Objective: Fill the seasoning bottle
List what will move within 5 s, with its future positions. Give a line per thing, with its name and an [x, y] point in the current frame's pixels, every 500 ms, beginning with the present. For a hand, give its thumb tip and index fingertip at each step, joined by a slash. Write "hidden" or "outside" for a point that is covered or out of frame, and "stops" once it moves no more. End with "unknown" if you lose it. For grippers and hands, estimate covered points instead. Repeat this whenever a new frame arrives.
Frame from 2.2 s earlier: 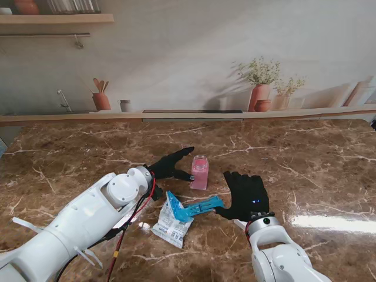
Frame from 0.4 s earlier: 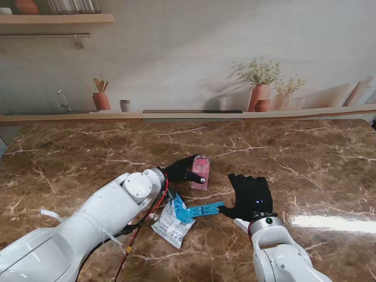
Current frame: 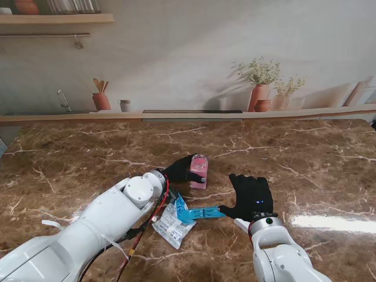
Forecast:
pink seasoning bottle: [199, 172] [185, 161] [179, 159] [177, 162] [175, 162] [175, 163] [176, 163] [176, 164] [177, 164] [179, 166] [181, 170]
white square bottle cap: [246, 221] [246, 221] [246, 221] [246, 220] [246, 220] [245, 219] [246, 217] [250, 211] [257, 197] [249, 179] [227, 169]
left black-gloved robot hand: [204, 180]/[196, 155] [192, 170]/[181, 145] [187, 166]/[176, 142] [184, 170]/[175, 145] [183, 170]/[174, 143] [184, 171]/[175, 144] [184, 172]/[176, 145] [185, 173]/[177, 145] [186, 174]/[178, 146] [187, 177]/[180, 148] [189, 181]/[185, 151]
right black-gloved robot hand: [219, 208]/[231, 175] [221, 206]/[234, 174] [228, 205]/[241, 173] [234, 219]/[249, 187] [237, 226]/[252, 195] [239, 231]/[251, 200] [242, 230]/[250, 201] [246, 223]/[251, 195] [254, 208]/[260, 179] [246, 191]/[252, 162] [224, 181]/[228, 153]

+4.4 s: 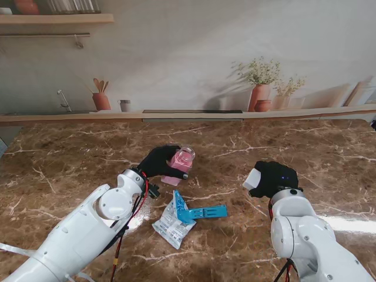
pink seasoning bottle: [179, 166] [181, 169] [183, 172] [182, 173] [182, 174] [183, 173] [184, 173] [184, 172] [188, 170] [190, 169] [193, 170]
white square bottle cap: [254, 181] [232, 171] [210, 161] [202, 160] [196, 160] [196, 160] [194, 160] [193, 159] [191, 154] [191, 151] [194, 151]
left black-gloved robot hand: [187, 176]/[179, 147] [189, 180]/[184, 151] [191, 184]/[189, 154] [190, 185]/[188, 155] [190, 185]/[187, 155] [192, 185]/[189, 154] [193, 184]/[189, 153] [194, 182]/[190, 152] [198, 179]/[190, 149] [200, 176]/[189, 147] [203, 175]/[189, 147]
right black-gloved robot hand: [251, 193]/[258, 164] [229, 183]/[233, 155] [208, 175]/[210, 146] [200, 173]/[202, 146] [195, 173]/[195, 145] [195, 173]/[195, 145] [191, 173]/[194, 145] [186, 170]/[197, 145] [184, 167]/[196, 140] [183, 163]/[197, 137] [191, 164]/[195, 136]

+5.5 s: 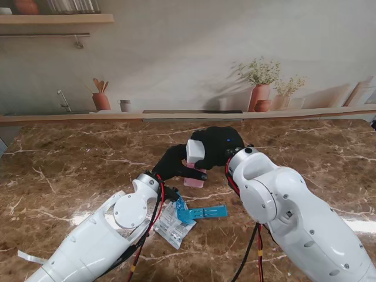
right black-gloved robot hand: [196, 165]/[193, 137] [196, 164]/[191, 137] [189, 165]/[194, 137] [187, 163]/[194, 134] [205, 164]/[184, 137] [214, 166]/[181, 141] [205, 165]/[189, 140] [195, 160]/[191, 132] [204, 161]/[186, 133] [213, 165]/[183, 140] [199, 163]/[189, 138]

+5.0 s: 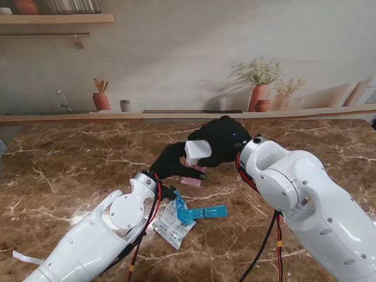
right black-gloved robot hand: [199, 163]/[189, 138] [190, 152]/[202, 137] [219, 163]/[179, 139] [214, 160]/[180, 143] [210, 160]/[182, 145] [195, 167]/[186, 143] [189, 170]/[186, 144] [189, 170]/[190, 142] [184, 165]/[200, 139] [185, 156]/[205, 138] [198, 168]/[192, 137]

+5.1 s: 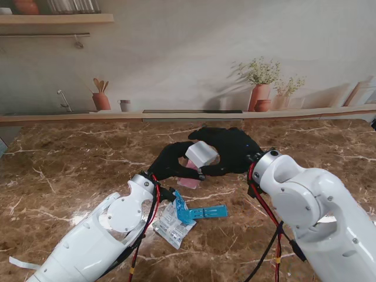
pink seasoning bottle: [193, 171] [193, 171] [193, 173] [192, 173] [192, 173] [183, 166] [163, 162] [155, 162] stops
white square bottle cap: [201, 154] [200, 154] [200, 156] [198, 156] [196, 155] [186, 149] [163, 146] [154, 149] stops
left black-gloved robot hand: [203, 177]/[193, 143] [202, 176]/[193, 143] [203, 179]/[193, 145] [202, 178]/[191, 145] [200, 177]/[189, 144] [192, 170]/[178, 139] [171, 163]/[155, 139] [162, 163]/[147, 143] [158, 165]/[145, 147] [155, 168]/[144, 150] [150, 168]/[141, 149]
right black-gloved robot hand: [200, 170]/[189, 137] [213, 160]/[194, 138] [204, 167]/[197, 140] [196, 165]/[201, 141] [187, 163]/[206, 141] [196, 155]/[202, 132] [206, 164]/[213, 144] [224, 172]/[232, 156] [231, 177]/[239, 164] stops

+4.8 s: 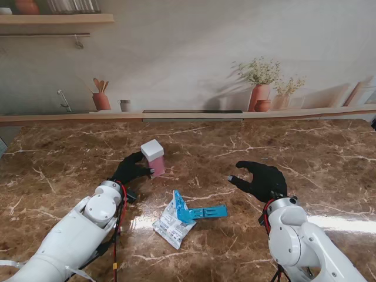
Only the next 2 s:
left black-gloved robot hand: [153, 171]/[143, 153] [146, 163]/[139, 142] [148, 166]/[145, 141] [156, 177]/[156, 152] [157, 180]/[158, 157]
right black-gloved robot hand: [229, 178]/[237, 164] [231, 178]/[238, 163] [234, 173]/[238, 156] [237, 167]/[236, 150] [235, 170]/[233, 153]

